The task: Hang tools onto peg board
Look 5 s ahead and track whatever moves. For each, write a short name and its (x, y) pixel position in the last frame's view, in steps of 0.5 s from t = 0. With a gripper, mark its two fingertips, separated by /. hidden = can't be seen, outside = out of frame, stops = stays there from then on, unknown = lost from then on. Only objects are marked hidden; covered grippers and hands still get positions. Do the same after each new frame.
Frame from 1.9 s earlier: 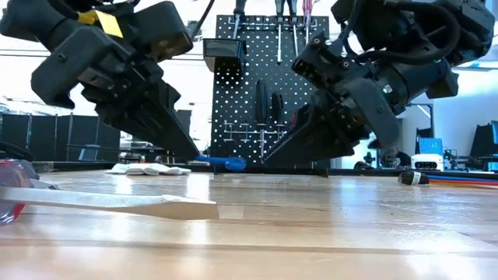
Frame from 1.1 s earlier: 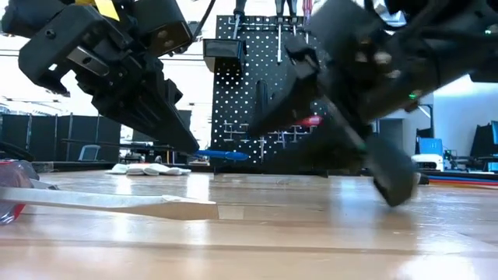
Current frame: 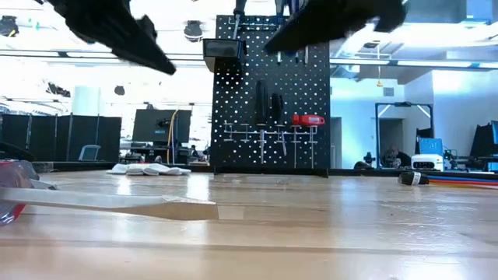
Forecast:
blue T-handle hex key: (282, 16) (263, 66) (249, 93) (247, 92) (245, 91) (240, 84) (226, 45) (214, 33) (215, 33) (225, 40) (252, 62)
robot's left gripper: (175, 75)/(166, 68) (218, 43)/(216, 48) (228, 90)/(226, 93) (221, 102)/(219, 105) (217, 107)/(217, 107) (213, 115)/(213, 115) (212, 66)/(212, 66) (214, 47)/(214, 47) (214, 48)/(214, 48) (210, 78)/(211, 77) (191, 94)/(193, 94)
robot's right gripper: (266, 56)/(266, 55) (288, 100)/(288, 100) (277, 113)/(277, 113) (271, 109)/(271, 109) (270, 106)/(269, 106) (283, 91)/(282, 91) (291, 75)/(290, 76) (254, 8)/(250, 22) outside (248, 7)/(248, 7) (260, 44)/(260, 44)

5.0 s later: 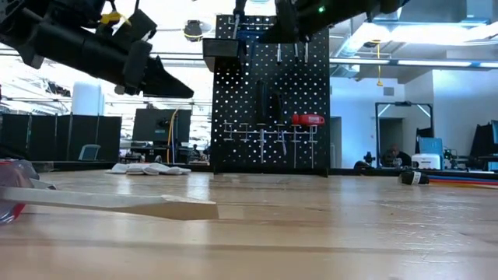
blue T-handle hex key: (252, 62) (252, 66) (249, 72) (246, 79) (245, 79) (246, 82) (244, 87) (242, 96) (241, 111) (241, 126) (240, 132)
robot's left gripper: (191, 94)/(193, 94) (191, 95)/(193, 95) (191, 95)/(193, 94) (191, 95)/(193, 94) (191, 95)/(193, 94) (191, 95)/(193, 94) (191, 95)/(193, 94) (190, 96)/(193, 95) (190, 96)/(193, 95) (189, 80)/(189, 81) (88, 74)/(66, 69)
robot's right gripper: (260, 44)/(260, 44) (262, 45)/(263, 45) (259, 71)/(260, 71) (255, 54)/(256, 54) (255, 56)/(255, 56) (260, 56)/(261, 57) (258, 62)/(259, 62) (252, 74)/(253, 74) (250, 81)/(255, 82) (252, 58)/(257, 60) (295, 76)/(284, 82)

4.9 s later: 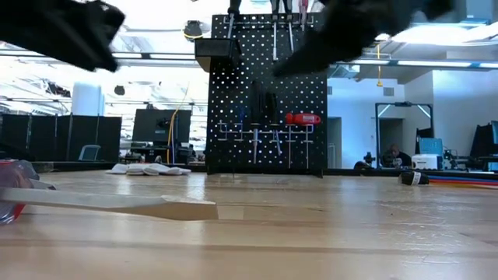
clear and blue handled screwdriver: (27, 177) (37, 178) (77, 177) (135, 129) (167, 106) (191, 81) (225, 39) (245, 14) hidden (258, 5) (257, 9)
robot's left gripper: (122, 68)/(106, 68) (30, 158)/outside (47, 189)/(21, 196) (114, 134)/(104, 135) (138, 118)/(130, 117) (147, 116)/(139, 115) (122, 133)/(114, 142) (173, 60)/(176, 65) (191, 35)/(193, 36) (191, 42)/(193, 43) (190, 46)/(191, 47)
robot's right gripper: (281, 71)/(274, 76) (285, 77)/(278, 84) (275, 80)/(269, 88) (251, 104)/(247, 110) (245, 99)/(242, 104) (245, 110)/(245, 110) (281, 145)/(281, 145) (292, 19)/(291, 21) outside outside (266, 13)/(267, 14)

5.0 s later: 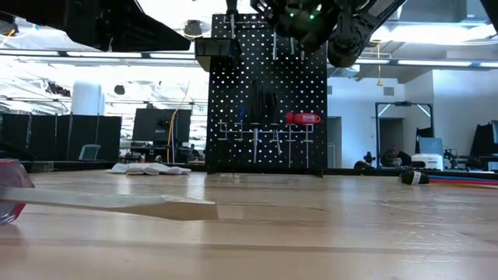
clear and blue handled screwdriver: (257, 9) (257, 11) (256, 12) (256, 14) (256, 18) (257, 23) (257, 23) (257, 23) hidden (257, 23) (257, 23)
clear and red handled flathead screwdriver: (86, 198) (86, 198) (86, 198) (86, 198) (86, 198) (86, 198) (86, 198) (86, 198) (86, 198) (95, 200) (125, 179)
robot's left gripper: (190, 46)/(191, 47) (190, 46)/(191, 47) (190, 46)/(191, 47) (190, 46)/(191, 47) (190, 46)/(191, 47) (190, 46)/(191, 47) (180, 28)/(177, 28) outside outside outside (90, 144)/(74, 140)
robot's right gripper: (266, 13)/(267, 14) (264, 19)/(265, 20) (259, 26)/(261, 27) (258, 22)/(259, 23) (258, 29)/(259, 30) (245, 59)/(250, 62) (226, 34)/(238, 35) (250, 36)/(240, 45) (195, 68)/(183, 104) (216, 74)/(198, 112) (239, 162)/(236, 159)

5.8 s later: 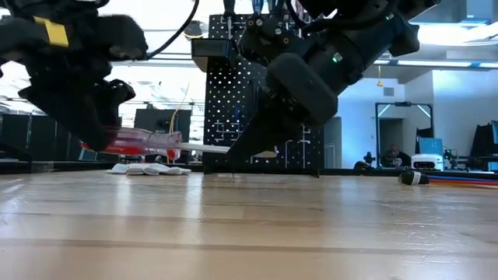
clear and red handled flathead screwdriver: (173, 145) (227, 69) (246, 33) (254, 9) (248, 8) (247, 10) (246, 12) (245, 16) (244, 20) stops
robot's left gripper: (115, 151)/(100, 150) (108, 136)/(98, 142) (154, 68)/(156, 65) (154, 75)/(158, 74) (154, 81)/(157, 81) stops
robot's right gripper: (232, 158)/(233, 158) (256, 103)/(256, 104) (252, 5)/(253, 7) outside/(233, 1) (236, 10)/(236, 11) (236, 22)/(237, 23) (238, 26)/(240, 27) (242, 31)/(243, 32) (232, 47)/(240, 50) (215, 16)/(230, 16) (225, 42)/(238, 40)

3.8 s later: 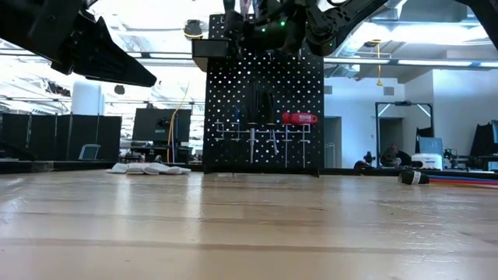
clear and red handled flathead screwdriver: (244, 20) (243, 20) (242, 19) (240, 19) (242, 13) (243, 10) (244, 13) (245, 17) stops
robot's right gripper: (237, 44)/(241, 46) (220, 31)/(234, 34) (221, 32)/(234, 30) (224, 41)/(237, 38) (225, 44)/(233, 37) outside (231, 13)/(232, 13) (238, 21)/(239, 21) (242, 26)/(242, 26) (240, 13)/(241, 12) (251, 39)/(251, 39)

